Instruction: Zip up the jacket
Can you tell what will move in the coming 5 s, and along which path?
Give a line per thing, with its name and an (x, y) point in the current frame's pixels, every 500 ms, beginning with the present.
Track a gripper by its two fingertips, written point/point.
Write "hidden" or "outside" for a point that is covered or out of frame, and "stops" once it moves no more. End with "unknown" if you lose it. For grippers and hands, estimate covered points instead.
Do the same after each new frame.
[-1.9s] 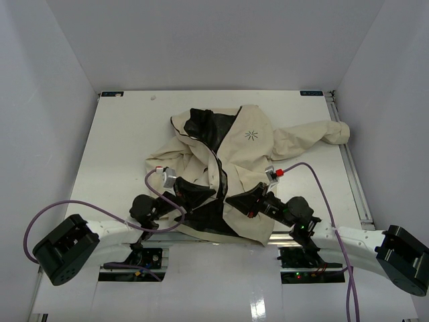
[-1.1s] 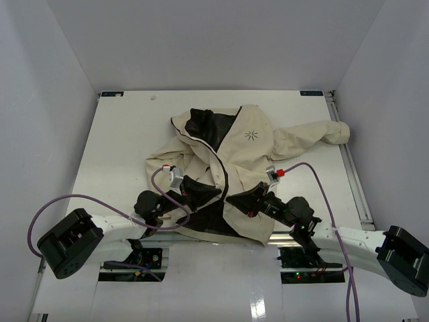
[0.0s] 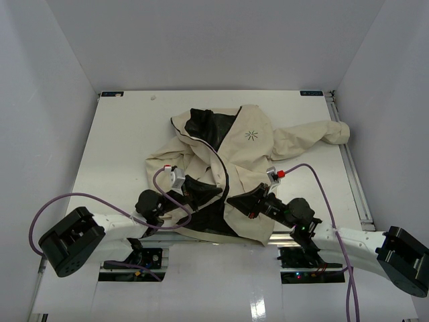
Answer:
robot's left gripper: (222, 189)/(222, 189) (223, 189)/(223, 189) (223, 188)/(223, 188) (223, 190)/(223, 190) (224, 190)/(224, 190) (226, 189)/(226, 189) (227, 192)/(227, 192) (225, 194)/(225, 194) (227, 195)/(227, 195) (229, 204)/(229, 204) (227, 198)/(228, 208)
robot's right gripper: (227, 198)/(227, 198) (227, 199)/(227, 199) (228, 198)/(228, 198) (229, 198)/(229, 198) (230, 196)/(230, 196) (232, 193)/(232, 193) (233, 195)/(233, 195) (233, 195)/(233, 195) (234, 195)/(234, 195) (238, 189)/(238, 189) (236, 195)/(236, 195)

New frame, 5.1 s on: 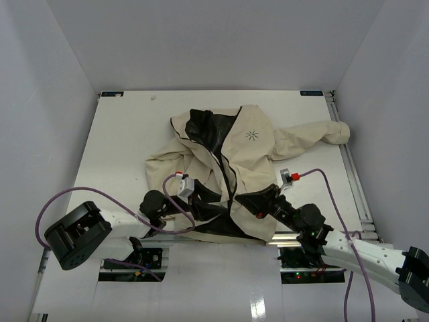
robot's left gripper: (227, 199)/(228, 209) (225, 198)/(227, 212) (226, 201)/(227, 210) (228, 208)/(228, 208) (229, 210)/(229, 210) (227, 210)/(227, 210) (227, 217)/(227, 217) stops
robot's right gripper: (235, 196)/(235, 196) (234, 198)/(234, 198) (233, 200)/(233, 200) (234, 201)/(234, 201) (236, 204)/(236, 204) (238, 203)/(238, 203) (236, 208)/(236, 208) (234, 215)/(234, 215) (234, 218)/(234, 218) stops

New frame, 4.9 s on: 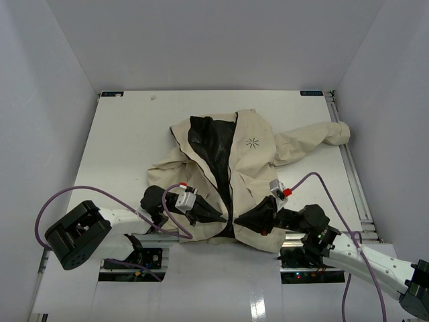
robot's right gripper: (234, 220)/(234, 220) (234, 220)/(234, 220) (234, 220)/(234, 220) (234, 221)/(234, 221) (233, 218)/(233, 218) (234, 216)/(234, 216) (236, 214)/(236, 214) (235, 210)/(235, 210) (234, 210)/(234, 210) (235, 208)/(235, 208) (236, 205)/(236, 205)

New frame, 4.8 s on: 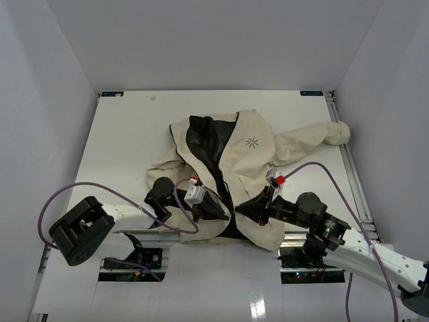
robot's right gripper: (236, 206)/(236, 206) (237, 203)/(237, 203) (235, 202)/(235, 202) (237, 199)/(237, 199) (234, 196)/(234, 196) (232, 189)/(233, 188) (236, 192)/(247, 184) (235, 209)/(245, 201) (234, 223)/(241, 215) (235, 233)/(240, 225) (232, 229)/(237, 224)

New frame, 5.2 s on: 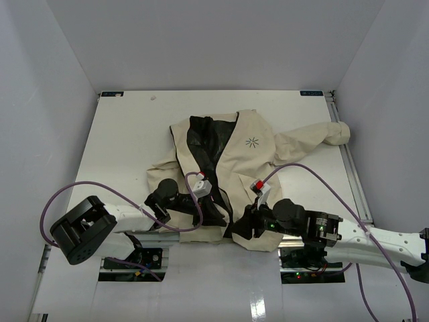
beige jacket: (230, 177) (230, 177) (230, 177) (230, 177) (230, 175) (228, 167) (227, 161) (228, 158) (228, 155) stops
robot's left gripper: (227, 224)/(227, 224) (227, 224)/(227, 224) (226, 224)/(226, 224) (226, 223)/(226, 223) (221, 222)/(221, 222) (218, 213)/(218, 213) (219, 215)/(219, 215) (223, 220)/(223, 220) (224, 221)/(224, 221) (220, 219)/(220, 219) (220, 215)/(234, 231)
robot's right gripper: (229, 229)/(235, 223) (228, 228)/(229, 228) (232, 220)/(232, 220) (230, 206)/(231, 206) (224, 171)/(224, 171) (218, 122)/(218, 122) (231, 95)/(232, 95) (230, 80)/(231, 80) (235, 65)/(235, 65) (235, 61)/(235, 61) (226, 71)/(244, 66)

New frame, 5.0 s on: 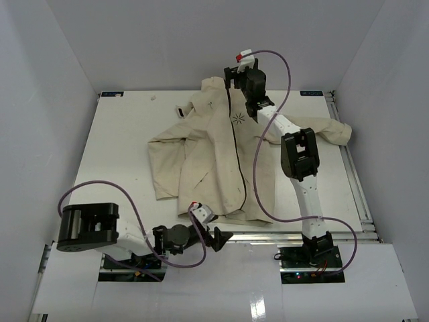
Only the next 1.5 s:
robot's left gripper: (219, 216)/(233, 232) (207, 168)/(227, 181) (195, 174)/(217, 188) (193, 176)/(215, 191)
robot's right gripper: (226, 72)/(244, 66) (243, 78)/(266, 80) (261, 161)/(282, 159) (263, 166)/(284, 165)

